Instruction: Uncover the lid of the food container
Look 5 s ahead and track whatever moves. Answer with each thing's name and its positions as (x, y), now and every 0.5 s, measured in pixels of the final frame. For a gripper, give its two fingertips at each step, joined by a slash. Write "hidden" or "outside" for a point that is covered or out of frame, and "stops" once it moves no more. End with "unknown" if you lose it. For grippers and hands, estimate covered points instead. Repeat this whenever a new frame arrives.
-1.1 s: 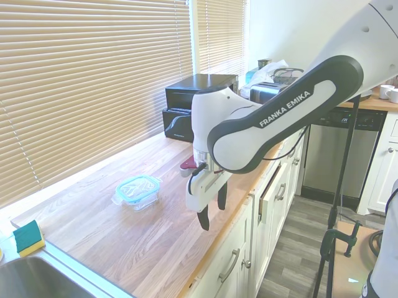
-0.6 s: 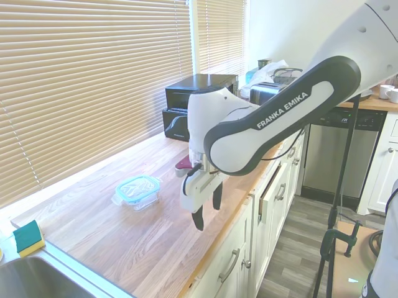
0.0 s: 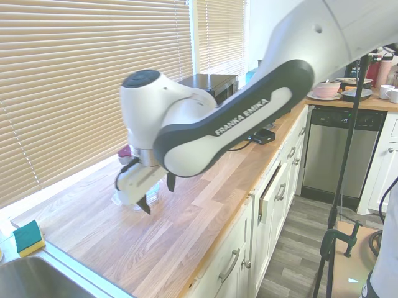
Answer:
gripper: (168, 191)/(148, 210) (132, 182)/(109, 202) (125, 183)/(106, 203) (120, 181)/(105, 202) (123, 190)/(110, 212) (125, 188)/(113, 209) (124, 185)/(112, 205) (123, 186)/(112, 203) (121, 187)/(114, 199) (118, 194)/(117, 195) (116, 186)/(116, 186)

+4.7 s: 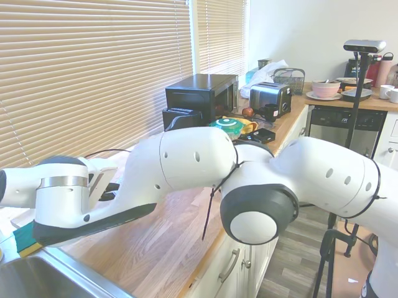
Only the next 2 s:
clear lid with blue rim: hidden (134, 178) (144, 170) (157, 170) (175, 169)
gripper: (117, 192)/(117, 192) (116, 173)/(116, 173) (131, 153)/(131, 153) (151, 154)/(151, 154) (174, 157)/(174, 157)

